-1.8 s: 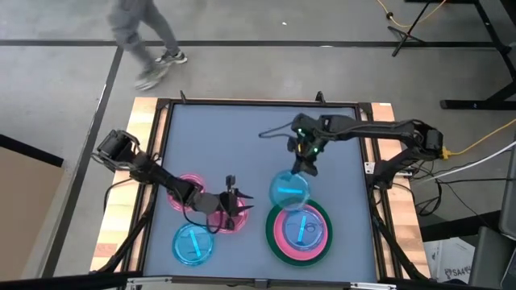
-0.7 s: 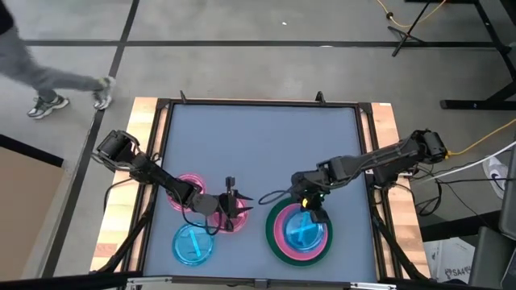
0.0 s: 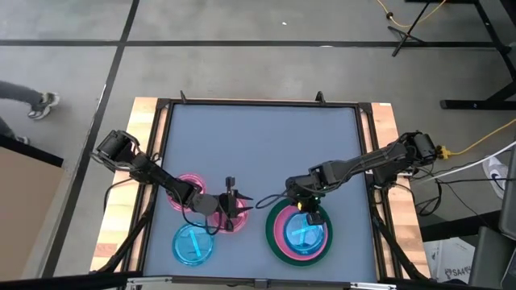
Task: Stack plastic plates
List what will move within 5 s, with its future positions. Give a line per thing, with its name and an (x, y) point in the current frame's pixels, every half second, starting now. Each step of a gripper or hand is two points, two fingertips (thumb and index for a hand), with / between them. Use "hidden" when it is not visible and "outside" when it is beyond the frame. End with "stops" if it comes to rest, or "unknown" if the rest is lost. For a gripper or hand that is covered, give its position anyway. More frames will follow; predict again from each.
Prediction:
robot's left gripper: (253, 200)/(253, 207) (253, 200)/(253, 207) (253, 200)/(253, 207) (253, 200)/(253, 207) (253, 200)/(253, 207) (254, 198)/(255, 204) (267, 199)/(266, 206) (257, 200)/(258, 206) (227, 192)/(230, 198) (225, 185)/(226, 191) (229, 186)/(230, 192)
robot's right gripper: (301, 212)/(301, 212) (301, 212)/(301, 212) (301, 212)/(301, 212) (302, 215)/(300, 210) (302, 215)/(300, 210) (302, 215)/(300, 210) (303, 214)/(300, 208) (300, 192)/(297, 186) stops

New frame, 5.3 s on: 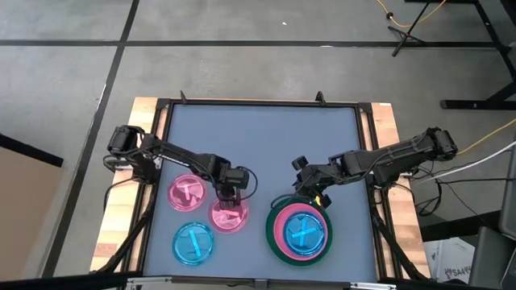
translucent pink plastic plate: (228, 213) (228, 213) (228, 213) (229, 213) (232, 215) (234, 220) (239, 224) (247, 234) (261, 232) (277, 227) (286, 224)
hand on the left: outside outside outside outside outside outside outside outside outside (148, 43)/(152, 48) (164, 57)/(166, 63)
hand on the right: outside outside outside outside outside outside outside outside outside (161, 28)/(167, 31) (198, 64)/(203, 66)
robot's left gripper: (230, 188)/(231, 193) (234, 188)/(235, 194) (234, 192)/(234, 198) (233, 194)/(233, 199) (234, 197)/(234, 197) (234, 201)/(234, 201) (237, 203)/(237, 203) (242, 213)/(242, 213) (258, 216)/(258, 216) (267, 208)/(267, 208) (274, 210)/(274, 210)
robot's right gripper: (297, 191)/(293, 186) (297, 191)/(293, 185) (296, 191)/(293, 185) (297, 191)/(293, 185) (297, 191)/(293, 185) (301, 191)/(298, 186) (310, 183)/(307, 177) stops

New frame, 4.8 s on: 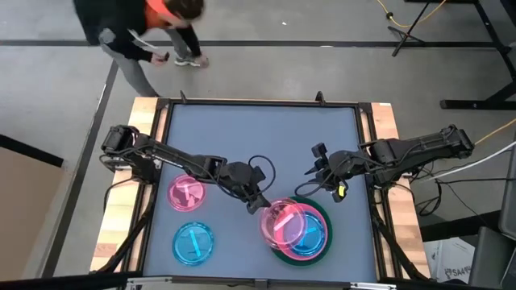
translucent pink plastic plate: (283, 223) (290, 225) (297, 226) (300, 227) (301, 228) (303, 229) (304, 231) stops
robot's left gripper: (270, 206)/(270, 206) (278, 213)/(278, 213) (283, 213)/(283, 213) (294, 220)/(295, 220) (292, 216)/(292, 216) (291, 213)/(293, 216) (290, 216)/(291, 221) (290, 215)/(291, 220) (288, 205)/(289, 211) (264, 193)/(265, 199) (235, 189)/(236, 196)

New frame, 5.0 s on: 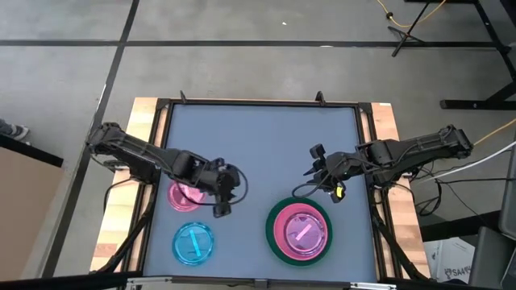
translucent pink plastic plate: (187, 193) (187, 193) (187, 193) (187, 193) (187, 193) (187, 191) (186, 189) (187, 188) (198, 188) (215, 189) (235, 189)
robot's left gripper: (235, 189)/(236, 196) (206, 190)/(208, 196) (203, 199)/(205, 205) (205, 202)/(207, 207) (204, 201)/(206, 206) (197, 200)/(200, 205) (197, 201)/(200, 206) (198, 202)/(199, 204) (206, 203)/(206, 203) (221, 204)/(221, 204) (235, 203)/(235, 203)

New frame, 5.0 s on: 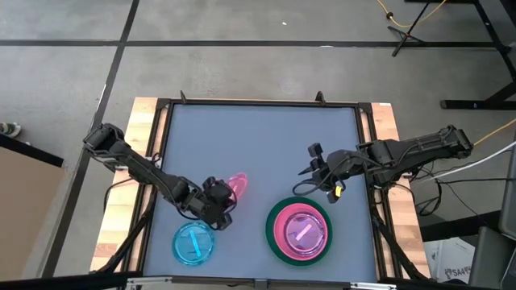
translucent pink plastic plate: (235, 189) (252, 191) (263, 187) (265, 188) (266, 182) (265, 168) stops
robot's left gripper: (235, 203)/(235, 203) (248, 206)/(248, 206) (257, 203)/(257, 203) (259, 204)/(259, 204) (262, 200)/(262, 200) (260, 187)/(260, 187) stops
robot's right gripper: (302, 181)/(299, 175) (301, 181)/(299, 175) (301, 179)/(299, 173) (296, 175)/(294, 168) (291, 159)/(292, 152) (285, 147)/(287, 142) (278, 150)/(280, 146) (278, 150)/(280, 145) (277, 154)/(279, 149) stops

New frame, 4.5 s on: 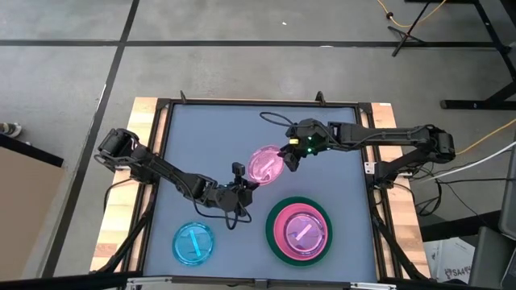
robot's left gripper: (260, 184)/(260, 184) (259, 186)/(259, 186) (259, 186)/(259, 186) (259, 185)/(259, 185) (258, 188)/(258, 188) (258, 188)/(258, 188) (258, 188)/(258, 188) (258, 190)/(258, 190) (258, 191)/(258, 191) (260, 192)/(259, 197) (261, 195)/(260, 201)
robot's right gripper: (278, 154)/(281, 150) (278, 153)/(280, 149) (278, 156)/(280, 152) (282, 162)/(285, 159) (284, 165)/(286, 162) stops

